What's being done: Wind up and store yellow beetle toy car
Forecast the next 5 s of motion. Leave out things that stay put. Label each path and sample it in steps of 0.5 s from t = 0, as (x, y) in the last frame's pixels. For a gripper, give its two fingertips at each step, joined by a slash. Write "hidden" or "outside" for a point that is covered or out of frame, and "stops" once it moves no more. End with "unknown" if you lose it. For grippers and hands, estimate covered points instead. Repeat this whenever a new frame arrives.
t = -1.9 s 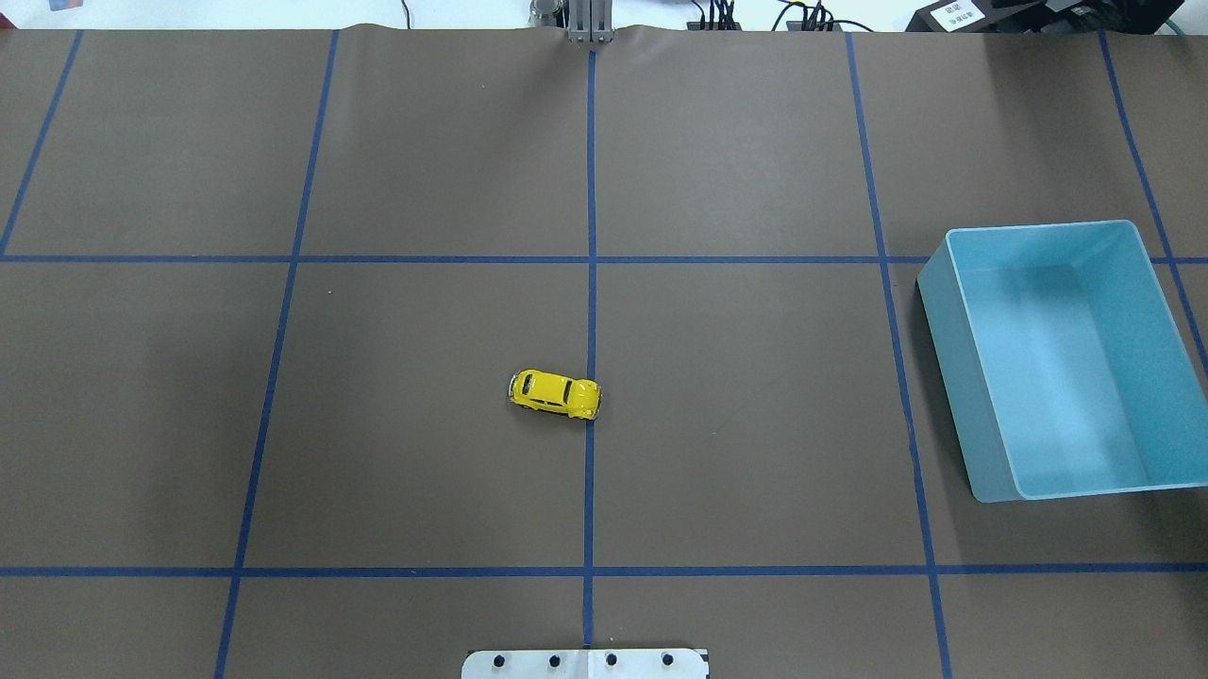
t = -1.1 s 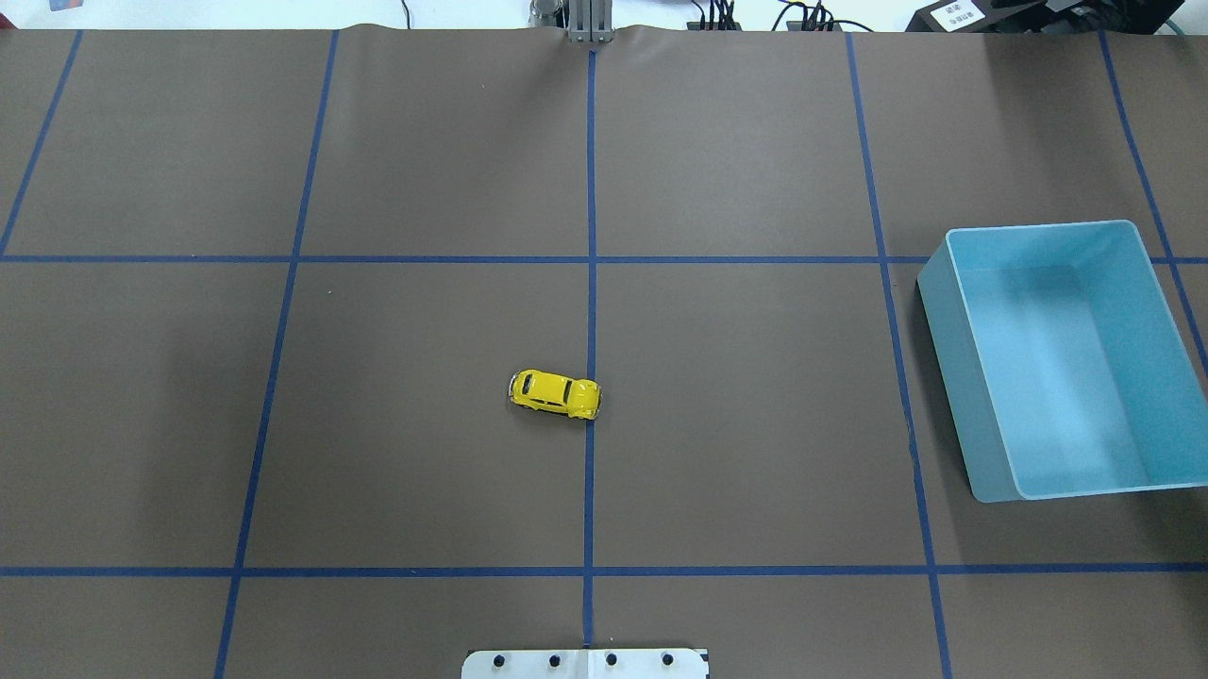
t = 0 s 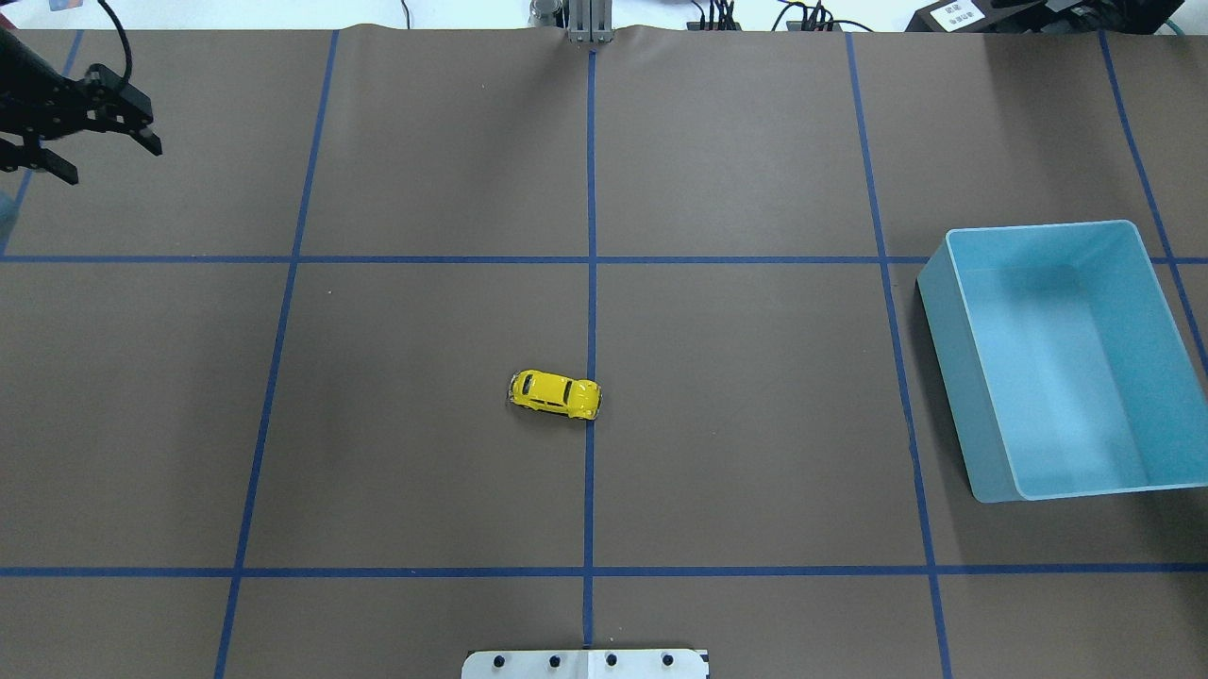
robot's left gripper: (85, 183)/(163, 156) (210, 277)/(282, 237) (298, 337)/(362, 285) (311, 341)/(372, 290) (333, 367)/(384, 311) (373, 389)/(418, 327) (413, 419)/(451, 352) (469, 422)/(498, 353) (501, 425)/(526, 359) (518, 419)/(542, 354) (527, 416)/(551, 352)

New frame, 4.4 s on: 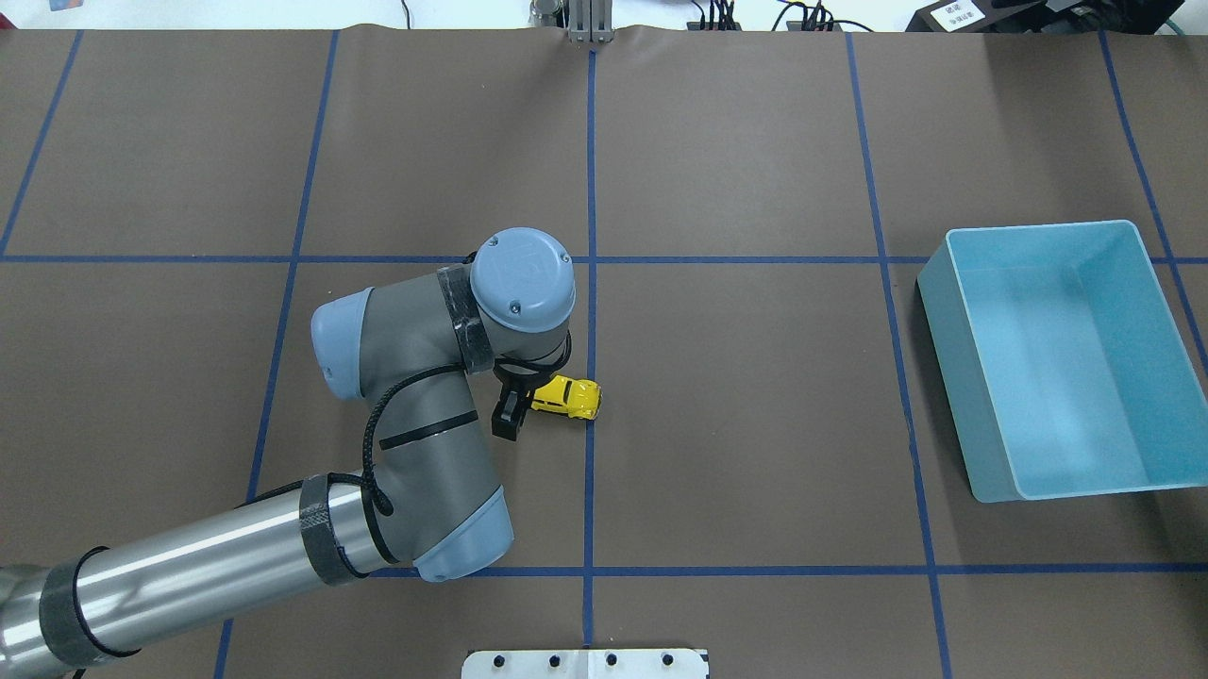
robot's left gripper: (516, 419)/(540, 354) (526, 416)/(550, 352) (532, 422)/(556, 359) (535, 420)/(555, 366) (536, 414)/(552, 370) (538, 410)/(550, 375) (537, 408)/(547, 378) (534, 408)/(544, 378) stops

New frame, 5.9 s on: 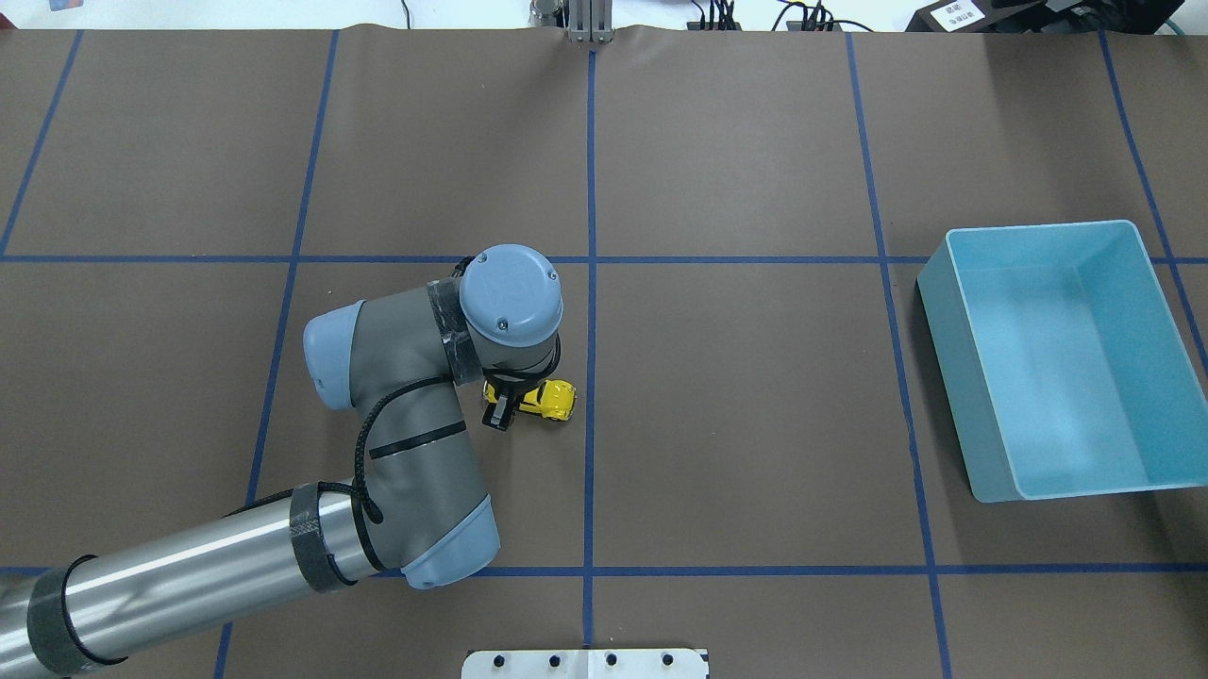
yellow beetle toy car: (530, 396) (524, 390) (520, 387) (513, 384) (509, 382) (501, 379) (492, 376) (485, 372) (479, 371) (474, 370) (469, 368)
robot's left gripper: (513, 403)/(525, 374) (508, 397)/(520, 369) (504, 394)/(516, 365) (496, 391)/(509, 363) (492, 387)/(505, 359) (485, 387)/(498, 359) (475, 382)/(488, 354) (468, 380)/(481, 352) (460, 379)/(473, 351) (456, 377)/(469, 349) (451, 375)/(464, 347)

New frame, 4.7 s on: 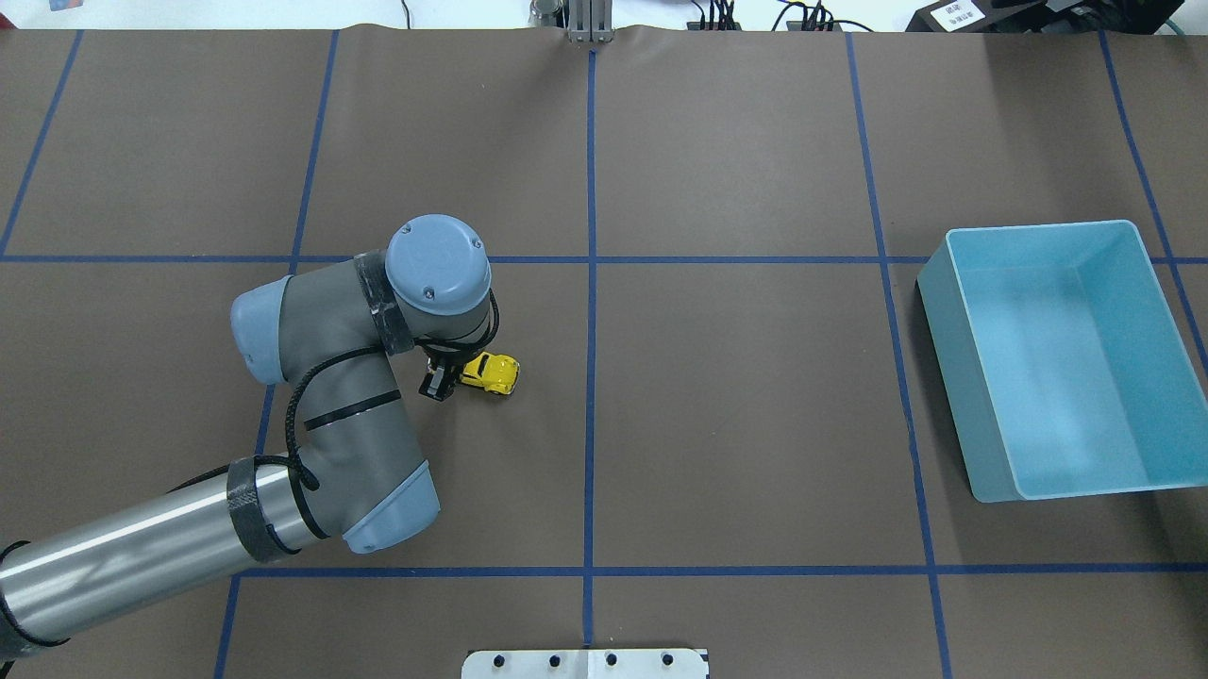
yellow beetle toy car: (474, 370) (466, 368) (458, 366) (453, 365) (447, 364) (486, 375) (618, 414) (786, 463) (897, 497) stops
robot's left gripper: (455, 376)/(468, 348) (448, 375)/(461, 347) (437, 372)/(451, 345) (429, 372)/(443, 344) (427, 372)/(441, 344) (421, 375)/(443, 332) (415, 375)/(447, 314) (403, 371)/(440, 310) (396, 364)/(439, 305) stops
robot's right gripper: outside outside outside outside outside outside outside outside outside outside (1200, 313)/outside

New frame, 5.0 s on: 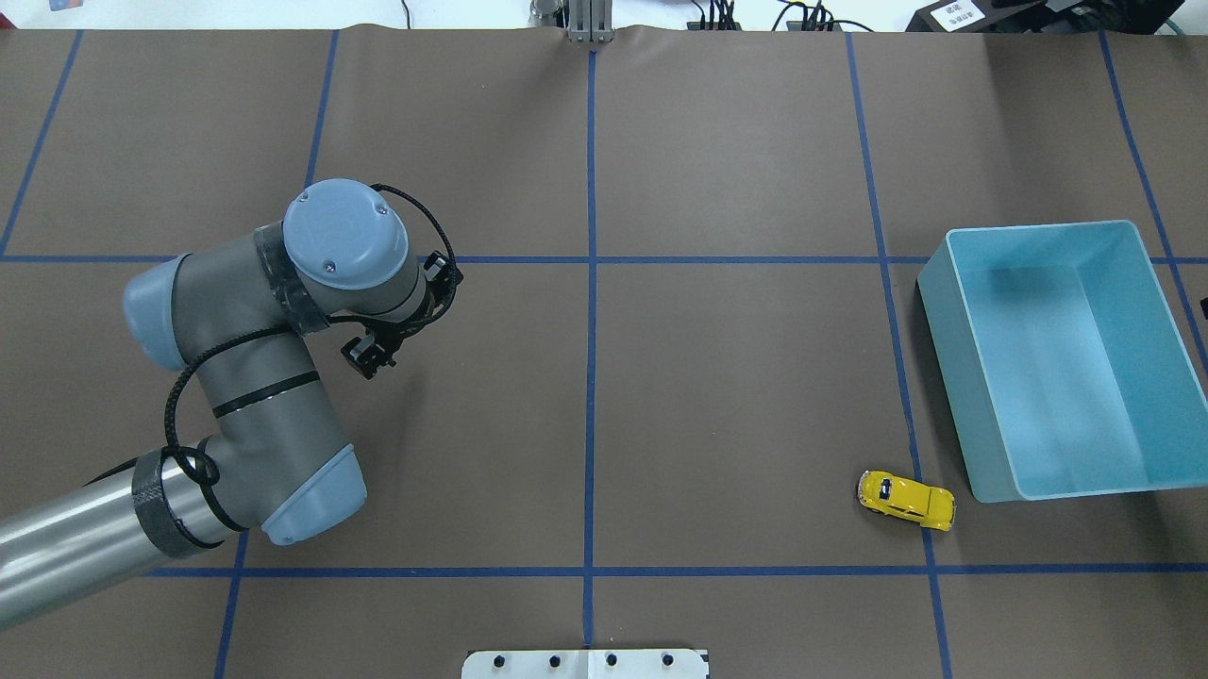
robot's left gripper: (392, 358)/(442, 304) (390, 350)/(445, 302) (390, 335)/(451, 292) (405, 329)/(470, 292) (421, 349)/(488, 317) (428, 364)/(495, 333) (427, 370)/(496, 341) (427, 374)/(496, 348) (400, 381)/(472, 361) (374, 385)/(448, 371) (370, 385)/(445, 371)
robot's right gripper: outside (1111, 305)/(1193, 321) (1109, 298)/(1194, 341) (1127, 300)/(1204, 369) (1093, 296)/(1152, 381) (1024, 347)/(1079, 428) (975, 378)/(1017, 457) (933, 416)/(962, 494) (915, 437)/(937, 515) (904, 441)/(921, 515) (895, 457)/(910, 531)

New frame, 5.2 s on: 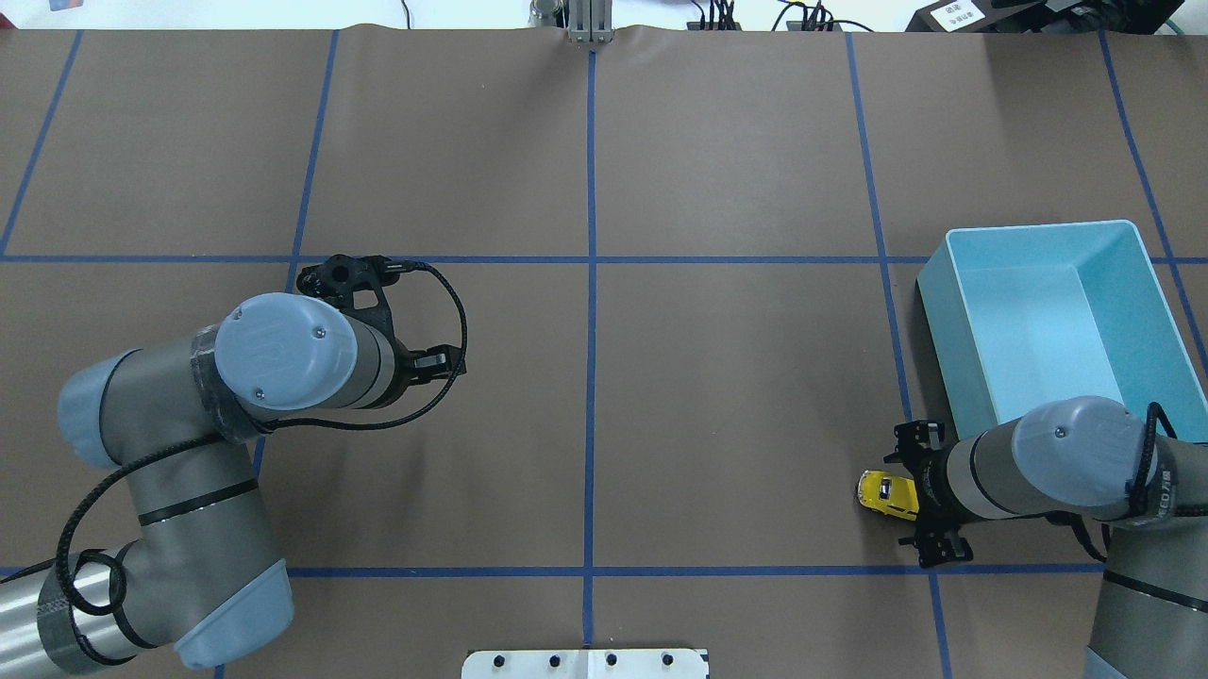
yellow beetle toy car: (906, 500) (905, 502) (904, 504) (903, 501) (908, 485) (917, 426) (984, 362) (1062, 353) (1097, 369) (1099, 378) (1095, 381)
robot's left gripper: (370, 384)/(445, 371) (368, 383)/(443, 371) (366, 384)/(441, 372) (363, 386)/(438, 373) (359, 386)/(436, 374) (350, 386)/(430, 374) stops
robot's right gripper: (892, 464)/(906, 539) (897, 471)/(911, 542) (900, 484)/(910, 532) (896, 487)/(904, 524) (900, 471)/(906, 510) (905, 416)/(912, 457) (972, 344)/(986, 385) (1047, 341)/(1069, 378) (1081, 357)/(1104, 389) (1090, 367)/(1110, 397) (1079, 346)/(1120, 406)

